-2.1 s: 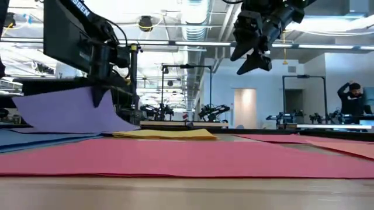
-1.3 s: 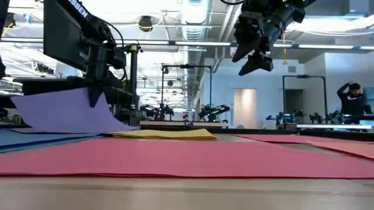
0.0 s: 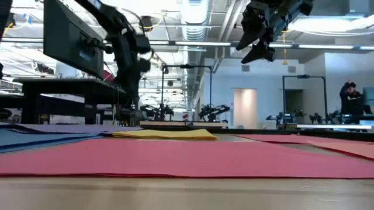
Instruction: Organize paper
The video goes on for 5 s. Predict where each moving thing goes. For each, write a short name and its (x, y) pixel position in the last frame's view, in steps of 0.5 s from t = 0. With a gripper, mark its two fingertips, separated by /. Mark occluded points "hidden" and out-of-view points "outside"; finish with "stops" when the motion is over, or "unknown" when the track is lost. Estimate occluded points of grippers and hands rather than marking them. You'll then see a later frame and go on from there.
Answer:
purple paper sheet: (76, 128) (76, 128) (76, 128) (75, 128) (70, 128) stops
red paper sheet: (187, 157) (187, 157) (187, 157) (187, 157) (187, 157) (187, 157) (187, 157) (187, 157) (187, 157) (187, 157) (194, 154)
left gripper: (132, 107)/(136, 106) (131, 119)/(134, 118) (131, 128)/(133, 127) (129, 129)/(131, 128) (119, 130)/(121, 129) (115, 131)/(117, 130) (131, 111)/(133, 109) (157, 94)/(160, 92) (166, 102)/(169, 101) (170, 135)/(179, 132) (178, 144)/(187, 140)
right gripper: (237, 50)/(241, 63) (238, 50)/(243, 63) (239, 50)/(245, 64) (239, 50)/(245, 64) (241, 50)/(246, 64) (241, 50)/(246, 64) (255, 53)/(262, 67) (265, 74)/(277, 93) (279, 103)/(292, 121) (272, 123)/(287, 141) (260, 124)/(275, 141)

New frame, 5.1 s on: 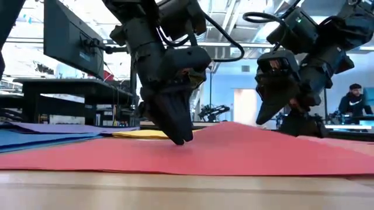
red paper sheet: (196, 153) (206, 146) (191, 150) (176, 155) (223, 149) (227, 145) (214, 159) (211, 159) (214, 156) (229, 148) (229, 148)
left gripper: (179, 145)/(189, 141) (183, 144)/(192, 140) (176, 138)/(184, 135) (169, 132)/(176, 130) (202, 148)/(212, 141) (204, 148)/(214, 141) (204, 148)/(214, 141) (202, 149)/(214, 139) (209, 149)/(223, 139) (215, 149)/(229, 139) (215, 149)/(229, 139)
right gripper: (258, 124)/(273, 140) (278, 100)/(291, 116) (271, 111)/(289, 132) (265, 122)/(287, 148) (256, 115)/(279, 140) (231, 88)/(257, 120) (248, 88)/(261, 116) (270, 120)/(284, 139) (267, 114)/(280, 133) (258, 83)/(273, 110) (255, 80)/(272, 109)

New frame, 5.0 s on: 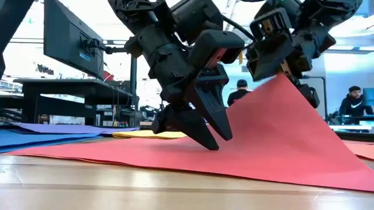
red paper sheet: (229, 148) (214, 159) (218, 158) (222, 157) (225, 156) (227, 154) (227, 153) (225, 152) (229, 149) (216, 159) (217, 159)
right gripper: (255, 80)/(272, 109) (251, 86)/(266, 111) (261, 101)/(275, 121) (272, 117)/(284, 132) (278, 126)/(289, 139) (268, 114)/(281, 130) (262, 105)/(276, 124) (261, 100)/(274, 123) (248, 77)/(268, 107) (253, 106)/(265, 127) (263, 109)/(274, 129)

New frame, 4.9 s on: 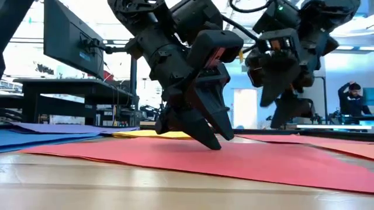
red paper sheet: (216, 159) (220, 159) (227, 152) (229, 149) (227, 148) (227, 146) (220, 152) (207, 159) (206, 159) (206, 159) (204, 167)
left gripper: (217, 149)/(231, 139) (220, 149)/(234, 139) (220, 149)/(234, 139) (220, 149)/(234, 139) (220, 149)/(234, 139) (220, 149)/(234, 139) (208, 149)/(221, 138) (216, 99)/(226, 77) (231, 83)/(247, 59) (269, 100)/(299, 70) (221, 174)/(252, 156)
right gripper: (263, 106)/(273, 128) (267, 130)/(280, 142) (260, 114)/(271, 130) (250, 97)/(264, 119) (246, 85)/(258, 110) (237, 70)/(247, 97) (256, 93)/(263, 116) (249, 49)/(249, 80) (283, 71)/(289, 96) (317, 99)/(325, 118) (304, 119)/(306, 125)

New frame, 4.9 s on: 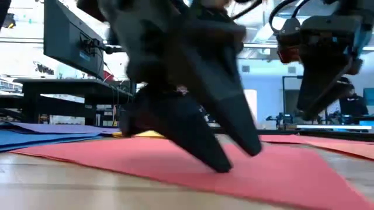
red paper sheet: (205, 165) (202, 172) (202, 172) (202, 172) (202, 172) (202, 172) (188, 179) (194, 176) (192, 177) (188, 176) (178, 176)
left gripper: (225, 171)/(256, 154) (210, 181)/(241, 162) (210, 181)/(241, 162) (210, 182)/(242, 162) (211, 182)/(243, 162) (212, 182)/(244, 162) (174, 205)/(206, 180) (192, 195)/(226, 171) (186, 197)/(216, 178) (164, 195)/(187, 177) (159, 170)/(173, 156)
right gripper: (300, 111)/(306, 120) (313, 138)/(304, 137) (326, 151)/(314, 148) (330, 151)/(315, 149) (333, 151)/(317, 149) (337, 152)/(318, 149) (330, 149)/(312, 146) (317, 130)/(290, 130) (323, 151)/(291, 146) (325, 157)/(293, 151) (331, 132)/(310, 125)

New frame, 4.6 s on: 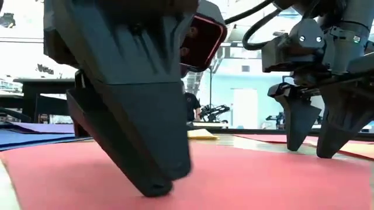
red paper sheet: (187, 176) (175, 175) (164, 175) (152, 173) (139, 171) (126, 168) (148, 167) (174, 166) (179, 163) (186, 156) (183, 161)
orange paper sheet: hidden hidden hidden (157, 175) (161, 175) (164, 175) (167, 175) (168, 176) stops
left gripper: (159, 194)/(180, 176) (159, 164)/(172, 151) (159, 134)/(163, 126) (161, 114)/(159, 109) (169, 134)/(171, 125) (177, 153)/(182, 142) (177, 157)/(183, 145) (176, 157)/(182, 145) (176, 157)/(181, 146) (176, 157)/(180, 143) (178, 155)/(183, 138)
right gripper: (324, 157)/(293, 151) (332, 125)/(314, 118) (341, 93)/(335, 86) (336, 66)/(344, 66) (281, 66)/(304, 93) (226, 65)/(264, 119) (219, 89)/(263, 129) (222, 109)/(269, 131) (217, 89)/(261, 117) (203, 36)/(258, 72) (211, 97)/(267, 115)

